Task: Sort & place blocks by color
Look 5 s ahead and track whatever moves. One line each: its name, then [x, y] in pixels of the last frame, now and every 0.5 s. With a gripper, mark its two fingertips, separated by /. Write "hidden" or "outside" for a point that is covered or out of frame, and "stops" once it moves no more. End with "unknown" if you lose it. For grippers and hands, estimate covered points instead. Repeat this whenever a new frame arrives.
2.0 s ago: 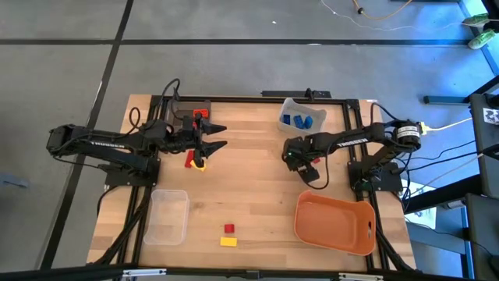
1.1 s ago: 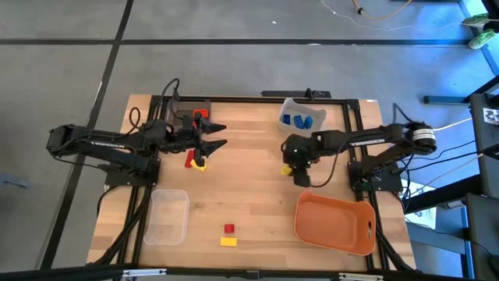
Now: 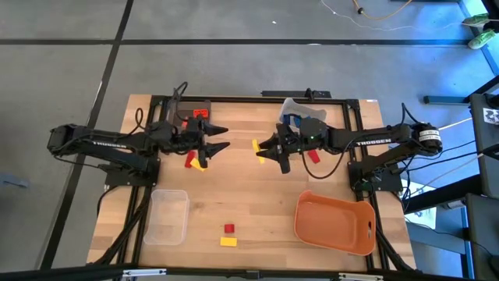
long yellow block: [258, 151] [257, 147] [255, 138] [252, 140] [251, 141] [251, 140] [251, 139] [248, 138] [234, 138] [214, 145] [177, 190]
robot's left gripper: [228, 130]/[230, 143] [232, 133]/[234, 145] [242, 135]/[243, 146] [252, 137]/[252, 148] [253, 145]/[251, 156] [262, 142]/[263, 153] [261, 141]/[262, 149] [260, 143]/[260, 148] [245, 136]/[245, 142] [223, 147]/[222, 153] [177, 191]/[175, 197]
robot's right gripper: [256, 153]/[256, 148] [256, 151]/[255, 145] [255, 139]/[255, 133] [250, 142]/[250, 137] [250, 142]/[250, 137] [250, 139]/[250, 134] [250, 141]/[250, 135] [250, 144]/[250, 137] [263, 132]/[264, 120] [267, 130]/[268, 118] [267, 129]/[270, 118]

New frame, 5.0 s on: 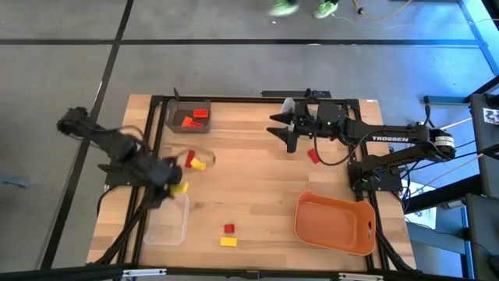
long yellow block: [177, 190] [168, 216] stops
robot's left gripper: [177, 191]/[175, 197] [162, 219]/[162, 225] [162, 215]/[164, 224] [173, 196]/[180, 207] [194, 158]/[206, 165] [201, 163]/[214, 169] [196, 163]/[209, 167] [199, 164]/[211, 168] [201, 165]/[207, 167] [215, 163]/[216, 163] [191, 186]/[191, 187]
robot's right gripper: [267, 129]/[270, 118] [268, 132]/[271, 121] [268, 132]/[271, 120] [268, 132]/[271, 120] [268, 127]/[273, 117] [269, 125]/[274, 115] [271, 122]/[277, 113] [274, 123]/[281, 116] stops

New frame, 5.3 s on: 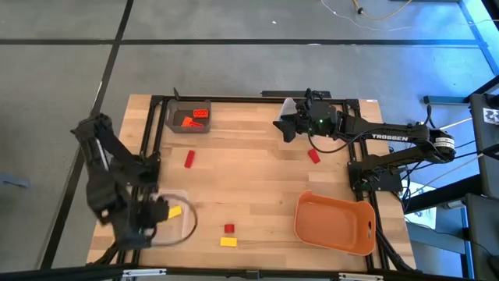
short yellow block: [228, 242] [228, 242] [228, 242] [228, 242] hidden hidden hidden hidden hidden [167, 222] [168, 223]
robot's left gripper: [163, 218]/[163, 219] [164, 228]/[164, 230] [165, 226]/[165, 238] [207, 228]/[206, 243] [223, 241]/[222, 255] [227, 236]/[225, 249] [224, 235]/[224, 248] [218, 241]/[217, 247] [170, 207]/[169, 214] [158, 217]/[157, 223] [163, 218]/[161, 228]

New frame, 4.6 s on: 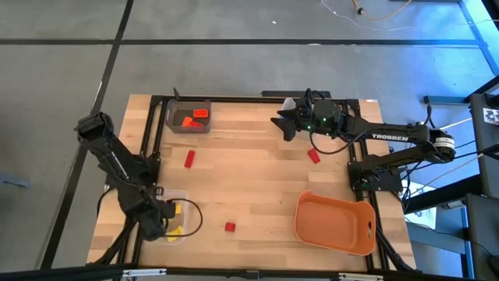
narrow red block: [189, 158] [189, 158] hidden hidden hidden [189, 158] [201, 157] [220, 154] [241, 163] hidden hidden
robot's left gripper: [159, 214]/[158, 220] [162, 218]/[161, 229] [187, 194]/[190, 203] [185, 145]/[197, 150] [187, 155]/[199, 157] [183, 161]/[194, 163] [191, 165]/[195, 166] [218, 156]/[220, 159] [236, 163]/[237, 168] [244, 170]/[245, 175] [245, 170]/[246, 175]
robot's right gripper: [271, 119]/[277, 113] [271, 118]/[278, 111] [270, 123]/[275, 115] [270, 123]/[275, 115] [270, 124]/[275, 116] [270, 124]/[276, 116] [270, 123]/[275, 116] [270, 142]/[270, 132] [258, 161]/[263, 160] [248, 169]/[254, 169] [246, 169]/[251, 170]

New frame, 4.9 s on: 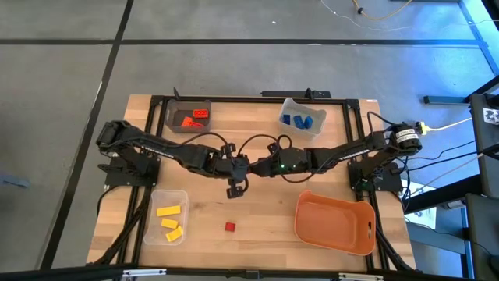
narrow red block: hidden [250, 165] [253, 165] [282, 184] [310, 203] hidden hidden hidden hidden hidden hidden
robot's left gripper: [245, 170]/[246, 175] [246, 168]/[247, 174] [235, 160]/[238, 172] [225, 152]/[223, 165] [220, 144]/[217, 156] [220, 143]/[217, 155] [220, 143]/[217, 155] [219, 140]/[218, 151] stops
robot's right gripper: [246, 170]/[251, 170] [248, 169]/[249, 169] [255, 164]/[257, 163] [282, 162]/[282, 160] [301, 181]/[300, 179] [342, 223]/[343, 220] [333, 214]/[335, 212] [328, 215]/[331, 213] [325, 217]/[327, 216] [322, 219]/[330, 214] [324, 223]/[334, 215]

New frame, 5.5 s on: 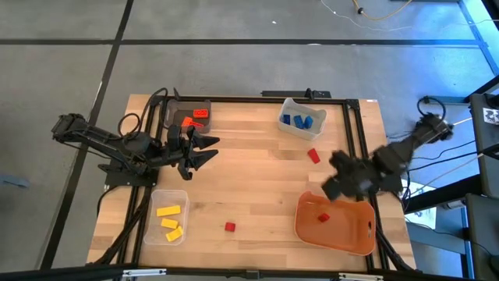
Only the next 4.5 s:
wide red block: [313, 155] hidden [313, 155] [314, 157] [315, 158] [313, 158] [300, 156] [301, 169] [339, 206] [359, 233]
robot's right gripper: [324, 188]/[333, 181] [308, 163]/[318, 158] [303, 154]/[313, 148] [305, 154]/[314, 149] [305, 163]/[312, 154] [311, 166]/[317, 157] [306, 165]/[309, 161] [294, 161]/[295, 155] [353, 229]/[356, 224] [360, 237]/[364, 233]

